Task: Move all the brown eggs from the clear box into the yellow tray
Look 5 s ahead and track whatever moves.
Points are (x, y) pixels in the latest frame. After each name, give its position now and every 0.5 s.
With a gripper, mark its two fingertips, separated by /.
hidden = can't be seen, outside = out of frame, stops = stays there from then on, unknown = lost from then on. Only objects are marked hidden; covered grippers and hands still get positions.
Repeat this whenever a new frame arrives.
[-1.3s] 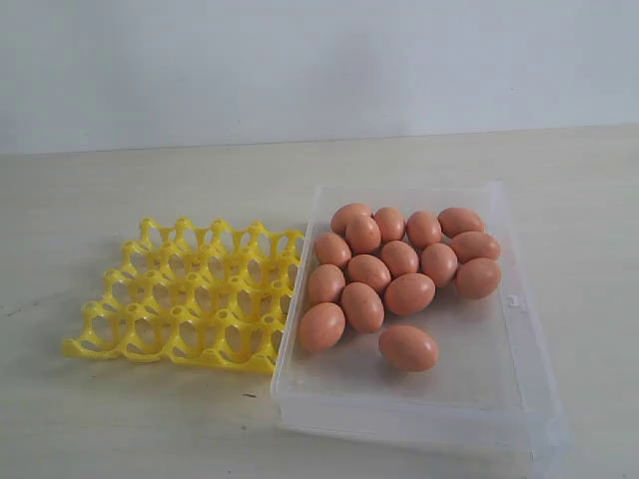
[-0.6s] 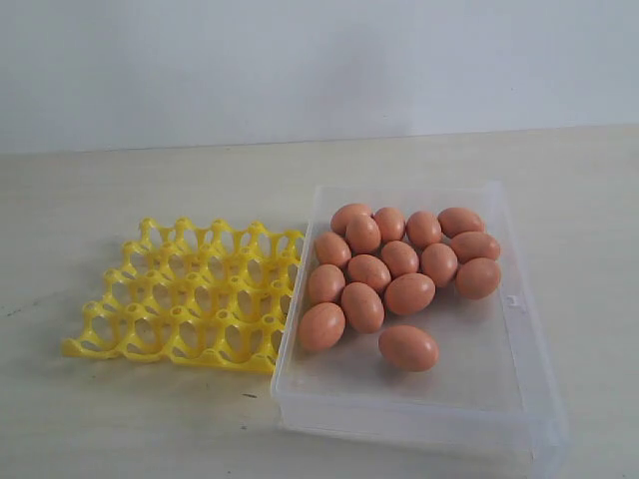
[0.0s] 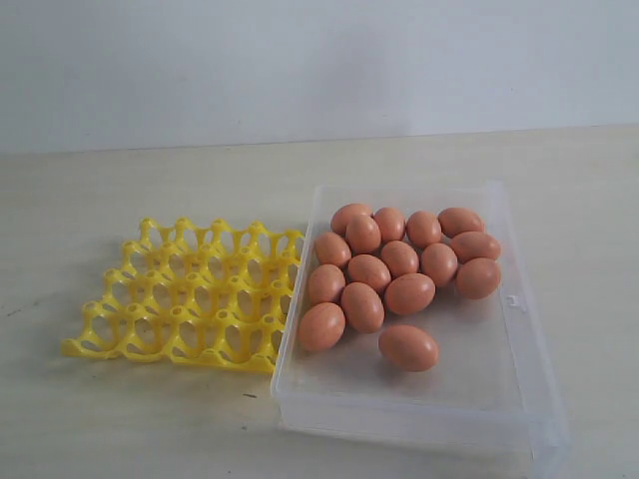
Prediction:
robot's right gripper: outside outside outside outside outside outside outside outside outside (540, 223)/(582, 216) (444, 313)/(471, 300)

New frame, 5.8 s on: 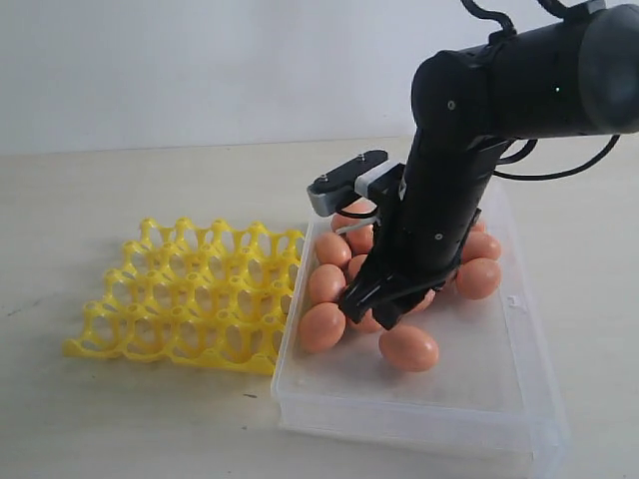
robot's right gripper: (380, 322)/(407, 299) (372, 335)/(408, 299) (375, 353)/(407, 309) (369, 350)/(396, 302) (373, 375)/(397, 327) (377, 372)/(395, 336) (312, 271)/(340, 240) (166, 152)/(210, 133) (109, 177)/(148, 161) (108, 196)/(145, 181) (116, 216)/(151, 201)

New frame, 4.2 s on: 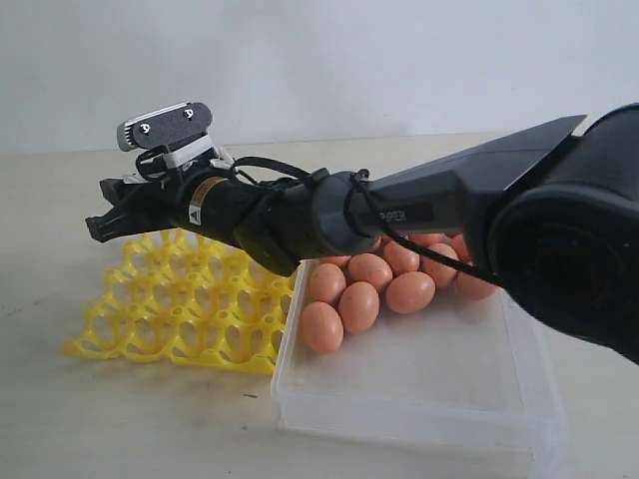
brown egg: hidden hidden hidden hidden hidden (139, 257) hidden (139, 222) hidden hidden hidden
robot's right gripper: (108, 187)/(145, 171) (110, 201)/(146, 186) (115, 217)/(150, 202) (112, 213)/(148, 198) (108, 214)/(151, 196) (114, 226)/(157, 209) (117, 242)/(150, 228) (108, 212)/(144, 199) (116, 195)/(150, 180) (130, 195)/(162, 180) (131, 201)/(163, 186)

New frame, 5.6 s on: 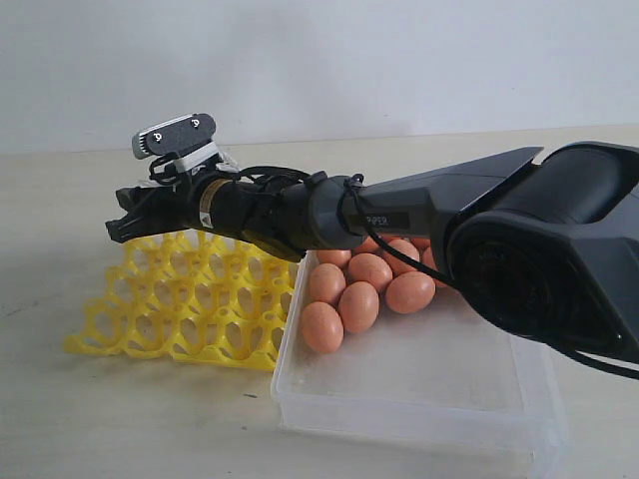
robot's right gripper: (123, 196)/(157, 180) (122, 197)/(159, 180) (161, 155)/(190, 147) (185, 248)/(200, 239) (273, 347)/(287, 334) (272, 343)/(286, 331) (272, 343)/(286, 331) (272, 343)/(286, 331) (270, 342)/(283, 329) (283, 323)/(316, 297) (336, 263)/(372, 245)

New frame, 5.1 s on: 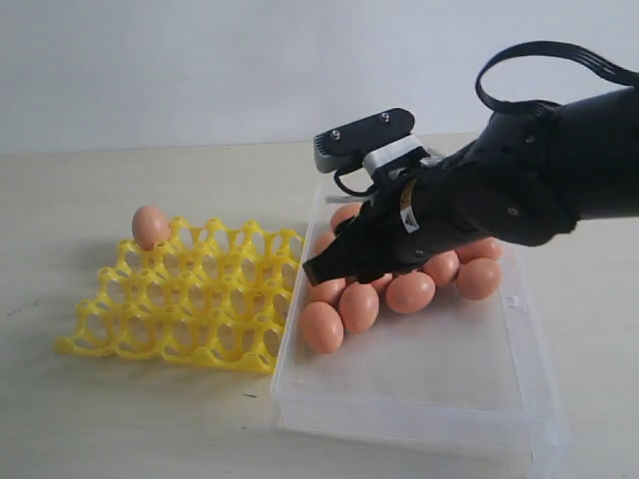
brown egg: (321, 327) (321, 327) (320, 333) (319, 335) (318, 342) (316, 350) stops
robot's right gripper: (341, 259)/(377, 242) (331, 294)/(368, 282) (333, 302)/(370, 290) (334, 309)/(370, 296) (330, 330)/(381, 308) (323, 312)/(373, 291) (317, 304)/(367, 284) (320, 313)/(368, 293) (324, 316)/(365, 293) (317, 279)/(358, 253) (200, 186)/(248, 154)

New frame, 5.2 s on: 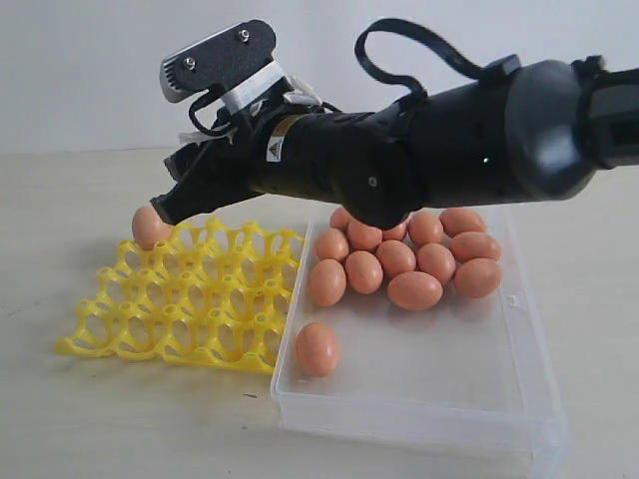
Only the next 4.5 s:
brown egg: hidden hidden hidden hidden hidden (117, 149) hidden hidden hidden (177, 249)
robot's right gripper: (172, 169)/(221, 138) (163, 200)/(211, 172) (98, 222)/(152, 194) (20, 203)/(88, 159) (42, 225)/(104, 174) (102, 184)/(153, 151) (151, 193)/(191, 168) (157, 214)/(197, 190) (156, 221)/(196, 197) (156, 221)/(196, 197)

